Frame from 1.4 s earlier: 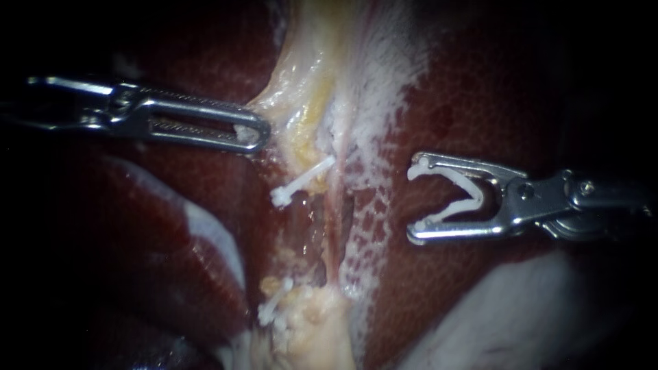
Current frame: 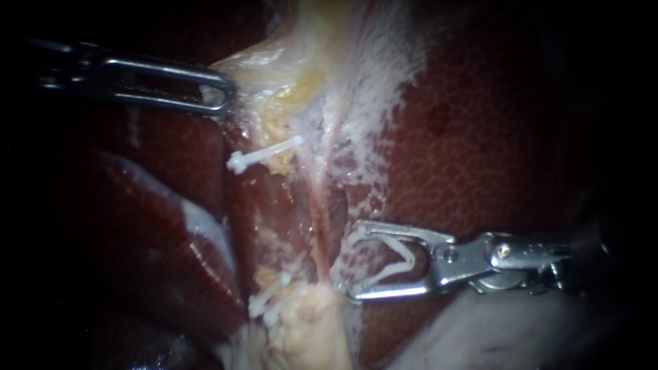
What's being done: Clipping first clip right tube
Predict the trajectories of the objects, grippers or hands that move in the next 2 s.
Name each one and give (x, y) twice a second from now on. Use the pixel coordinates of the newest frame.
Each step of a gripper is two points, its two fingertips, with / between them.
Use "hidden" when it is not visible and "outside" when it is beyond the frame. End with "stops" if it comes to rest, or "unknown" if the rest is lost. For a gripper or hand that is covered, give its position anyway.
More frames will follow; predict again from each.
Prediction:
white surgical clip: (379, 259) (354, 265) (333, 269) (328, 278) (327, 282)
right gripper: (354, 225)/(349, 295) (325, 234)/(323, 301) (302, 241)/(303, 307) (295, 253)/(301, 318) (292, 259)/(300, 322)

